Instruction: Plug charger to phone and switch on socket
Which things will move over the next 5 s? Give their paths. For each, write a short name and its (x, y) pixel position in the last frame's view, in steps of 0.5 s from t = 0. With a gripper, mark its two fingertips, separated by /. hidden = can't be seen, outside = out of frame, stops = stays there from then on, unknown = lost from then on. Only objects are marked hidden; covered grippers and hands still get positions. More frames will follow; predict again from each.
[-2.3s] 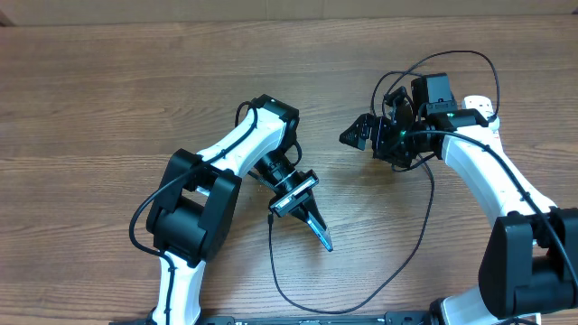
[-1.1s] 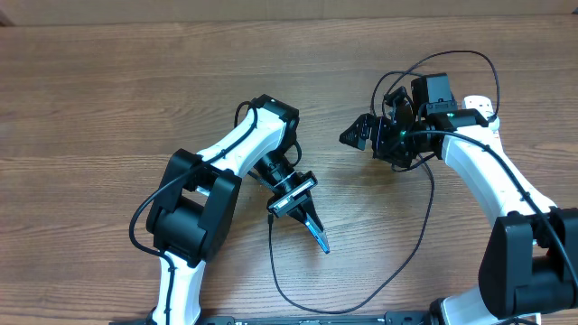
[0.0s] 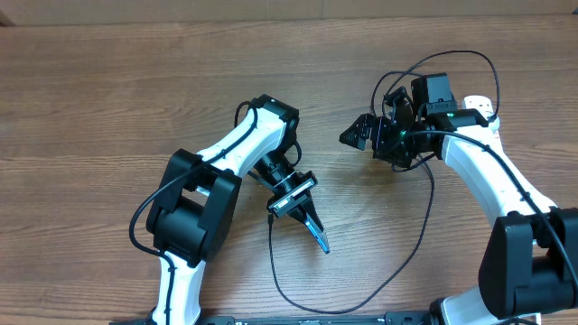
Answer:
Galaxy smartphone with blue screen: (313, 228) (316, 227) (318, 225) (319, 225) (319, 225) (324, 220) (330, 216) (333, 211) (333, 196) (318, 176) (294, 157)
robot's left gripper: (321, 230)/(321, 230) (324, 229)/(324, 228) (327, 227)/(327, 227) (327, 227)/(327, 227) (327, 227)/(327, 227) (333, 223)/(333, 222) (341, 216)/(341, 216) (340, 216)/(340, 216) (340, 203)/(340, 203) (337, 176)/(337, 176) (300, 162)/(300, 162)

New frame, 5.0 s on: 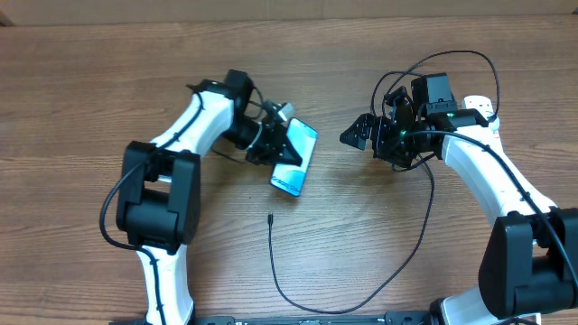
Galaxy smartphone with blue screen: (294, 157) (284, 157) (266, 170) (268, 168) (267, 167) (263, 168) (238, 153) (233, 174) (230, 184) (229, 191) (230, 195)
robot's left gripper: (300, 162)/(300, 162) (290, 163)/(290, 163) (275, 174)/(275, 174) (276, 171)/(276, 171) (275, 172)/(275, 172) (269, 172)/(269, 172) (241, 158)/(241, 158) (233, 180)/(234, 180) (229, 184)/(229, 184) (227, 196)/(230, 196) (224, 198)/(232, 197)

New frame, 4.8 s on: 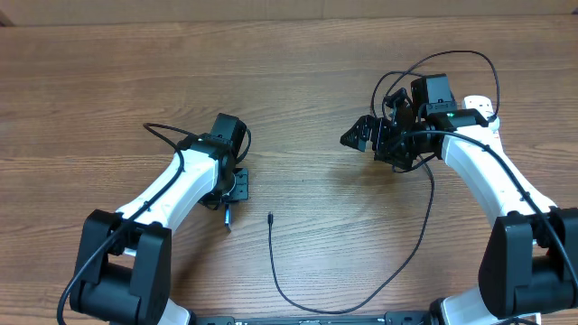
Galaxy smartphone with blue screen: (229, 195) (230, 196) (230, 196) (229, 196) (228, 197) (228, 197) (247, 183) (242, 147) (231, 151) stops
robot's left gripper: (225, 197)/(231, 197) (223, 198)/(234, 198) (224, 198)/(233, 198) (220, 202)/(235, 201) (223, 200)/(233, 199) (228, 199)/(229, 199) (252, 187)/(252, 187) (252, 152)/(252, 152) (244, 161)/(244, 161) (236, 154)/(236, 154) (239, 153)/(239, 152)
robot's right gripper: (344, 141)/(374, 154) (344, 141)/(374, 154) (344, 141)/(374, 154) (344, 141)/(374, 154) (344, 141)/(374, 154) (344, 141)/(374, 154) (344, 141)/(374, 154) (344, 141)/(374, 154) (344, 141)/(374, 154) (344, 141)/(374, 154) (347, 157)/(352, 159)

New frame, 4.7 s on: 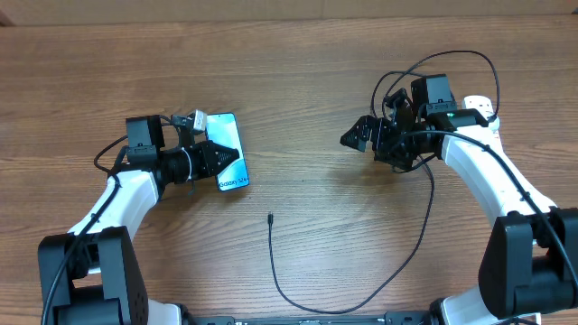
Galaxy smartphone with blue screen: (227, 152) (228, 149) (221, 148) (212, 147) stops
robot's left gripper: (236, 154)/(237, 154) (239, 151)/(239, 151) (228, 149)/(228, 149) (221, 149)/(221, 149) stops
robot's right gripper: (344, 142)/(374, 155) (329, 175)/(329, 175) (285, 192)/(290, 192) (266, 212)/(273, 211) (265, 222)/(277, 220) (263, 230)/(276, 228) (262, 229)/(278, 227) (249, 228)/(290, 223) (251, 228)/(291, 223) (257, 231)/(282, 228) (266, 234)/(277, 233)

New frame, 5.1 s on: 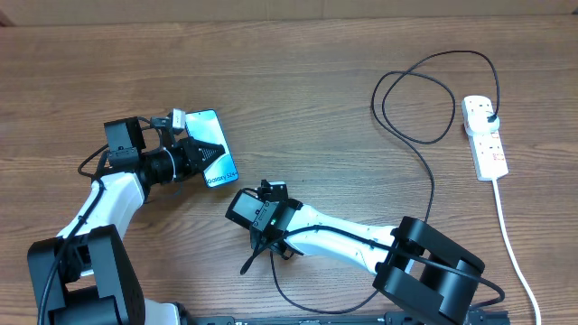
Galaxy smartphone with blue screen: (211, 148) (211, 148) (211, 148) (212, 148) (214, 147) (218, 148) (222, 151) (223, 155) stops
robot's left gripper: (221, 150)/(222, 149) (221, 150)/(222, 149) (221, 149)/(222, 149) (222, 150)/(222, 150) (225, 149)/(225, 149) (231, 147)/(231, 147) (234, 154)/(234, 154) stops
robot's right gripper: (267, 233)/(277, 233) (267, 233)/(277, 232) (272, 233)/(272, 233) (272, 235)/(272, 235) (253, 220)/(253, 220) (234, 240)/(234, 239) (239, 235)/(239, 235) (243, 232)/(243, 232) (255, 218)/(255, 218) stops

